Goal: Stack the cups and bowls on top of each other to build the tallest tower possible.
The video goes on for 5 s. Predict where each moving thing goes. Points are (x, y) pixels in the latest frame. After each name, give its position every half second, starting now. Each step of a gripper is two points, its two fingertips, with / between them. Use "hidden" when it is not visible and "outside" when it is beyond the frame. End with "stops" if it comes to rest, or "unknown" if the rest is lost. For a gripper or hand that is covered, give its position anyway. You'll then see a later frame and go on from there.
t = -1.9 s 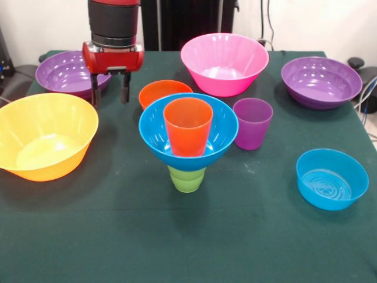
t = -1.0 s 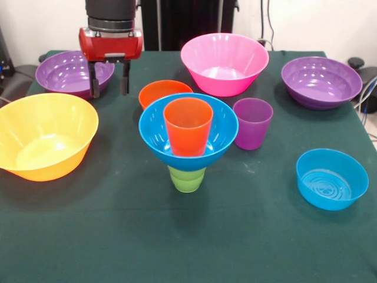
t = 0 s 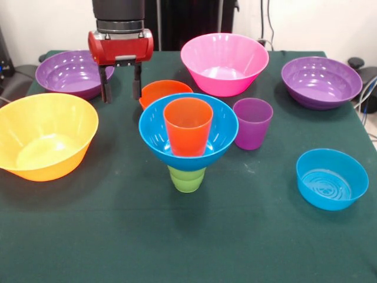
robot gripper: (107, 102)/(137, 98) (112, 101)/(141, 97) (122, 100)/(150, 94) (131, 100)/(157, 93) (135, 100)/(160, 93) (133, 98)/(157, 91) (131, 99)/(154, 92) (131, 103)/(154, 96) (133, 106)/(156, 100) (131, 108)/(154, 101) (125, 109)/(149, 103)

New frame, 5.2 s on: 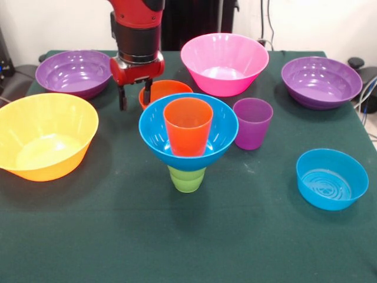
orange bowl: (166, 99) (166, 99) (166, 99) (166, 99) (166, 99) (166, 99) (166, 99) (166, 99) (167, 99) (172, 98) (175, 96)
robot gripper: (123, 110)/(147, 104) (126, 112)/(149, 106) (128, 113)/(151, 107) (128, 113)/(151, 107) (128, 112)/(151, 106) (126, 107)/(149, 101) (123, 104)/(147, 97) (127, 107)/(151, 100) (137, 113)/(160, 106) (145, 114)/(161, 108) (148, 110)/(156, 107)

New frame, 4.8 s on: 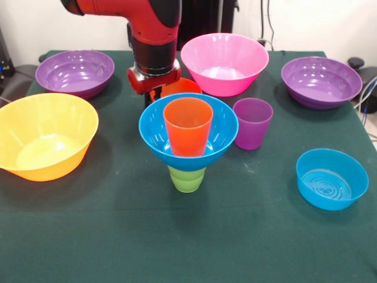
orange bowl: (176, 96) (171, 93) (140, 68) (121, 50) (129, 41) (135, 25) (137, 16) (133, 16) (120, 18) (120, 28) (131, 38)
robot gripper: (148, 111)/(157, 107) (143, 106)/(152, 103) (110, 74)/(120, 72) (87, 55)/(98, 53) (94, 46)/(105, 44) (98, 32)/(109, 29) (98, 23)/(110, 19) (92, 23)/(104, 19) (78, 25)/(90, 21) (77, 38)/(90, 33) (87, 49)/(100, 44)

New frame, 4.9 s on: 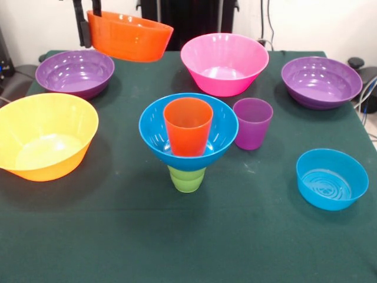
orange bowl: (130, 36) (137, 47) (157, 64) (168, 78) (172, 87) (176, 91) (182, 85) (184, 80) (185, 84) (187, 88) (190, 83)
robot gripper: (86, 47)/(99, 42) (92, 58)/(106, 53) (112, 77)/(126, 72) (124, 92)/(138, 87) (129, 103)/(144, 97) (135, 108)/(148, 102) (141, 102)/(154, 96) (144, 98)/(157, 92) (145, 102)/(158, 96) (149, 107)/(161, 100) (152, 102)/(165, 96)

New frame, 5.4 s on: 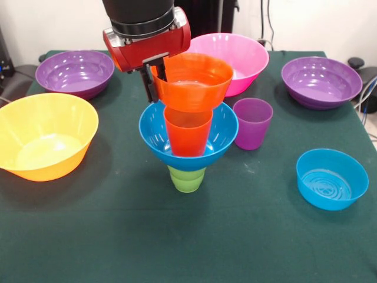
orange bowl: (192, 82) (191, 82) (192, 84) (194, 90) (193, 92) (193, 92) (185, 92) (183, 93) (187, 92) (191, 87) (189, 80)
robot gripper: (154, 101)/(167, 96) (153, 101)/(166, 96) (154, 104)/(167, 98) (158, 108)/(170, 103) (157, 111)/(170, 106) (157, 111)/(169, 106) (150, 113)/(162, 107) (146, 112)/(159, 107) (149, 111)/(162, 105) (153, 106)/(166, 100) (149, 99)/(163, 93)

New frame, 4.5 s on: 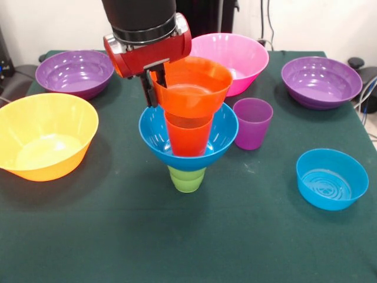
orange bowl: (191, 87) (189, 80) (191, 80) (194, 81) (193, 82) (191, 84) (195, 89) (201, 96) stops
robot gripper: (153, 106)/(166, 100) (149, 99)/(163, 93) (151, 99)/(165, 93) (155, 100)/(168, 94) (154, 101)/(167, 95) (151, 102)/(164, 96) (156, 108)/(169, 102) (165, 116)/(177, 110) (165, 117)/(177, 111) (164, 115)/(176, 109) (162, 113)/(175, 107)

